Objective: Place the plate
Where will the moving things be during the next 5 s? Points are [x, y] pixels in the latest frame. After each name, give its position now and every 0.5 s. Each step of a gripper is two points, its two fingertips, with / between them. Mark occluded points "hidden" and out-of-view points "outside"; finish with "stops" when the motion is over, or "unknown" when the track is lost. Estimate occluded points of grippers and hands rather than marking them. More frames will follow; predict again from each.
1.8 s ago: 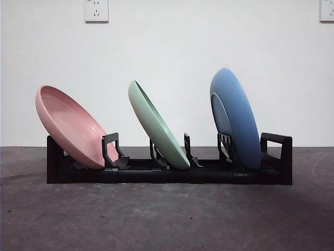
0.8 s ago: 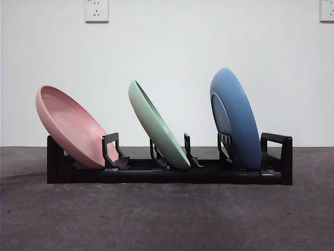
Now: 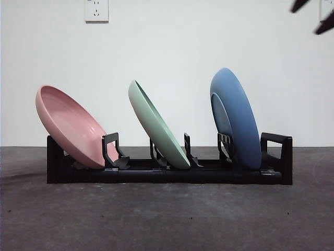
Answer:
blue plate: [236, 119] [236, 119] [236, 119] [232, 87] [257, 51] [271, 42] [210, 103] [163, 183] [160, 212] stops
left gripper: outside outside outside outside outside outside outside outside outside [0, 44]/[25, 39] [19, 94]/[58, 91]
right gripper: [292, 12]/[316, 33] [237, 46]/[257, 62] [214, 75]/[225, 80] [214, 47]/[220, 48] outside outside [188, 88]/[197, 85] [129, 208]/[137, 198] [125, 179]/[140, 173] [196, 3]/[231, 12] outside

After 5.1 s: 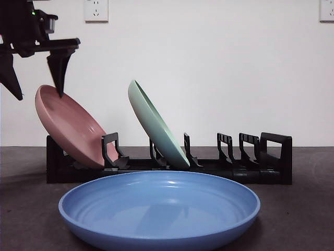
pink plate: [77, 127] [67, 92] [51, 49] [59, 59] [98, 144] [146, 192] [157, 200] stops
left gripper: [21, 99]/[61, 97] [22, 68]/[36, 67] outside outside [32, 147]/[39, 145] [68, 181]/[75, 179] [51, 167]/[97, 153] outside outside outside outside
right gripper: outside outside outside outside outside outside outside outside [149, 9]/[176, 28] [122, 64]/[145, 77] [126, 86]/[137, 90]

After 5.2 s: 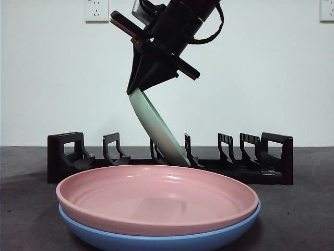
green plate: [158, 125] [164, 29] [183, 10] [173, 107] [162, 164] [153, 184] [159, 192] stops
right gripper: [128, 94]/[134, 95] outside outside [111, 99]/[121, 94] [111, 163]/[120, 156] [109, 162]/[120, 156] [126, 71]/[144, 72] [269, 29]/[288, 29] outside outside outside

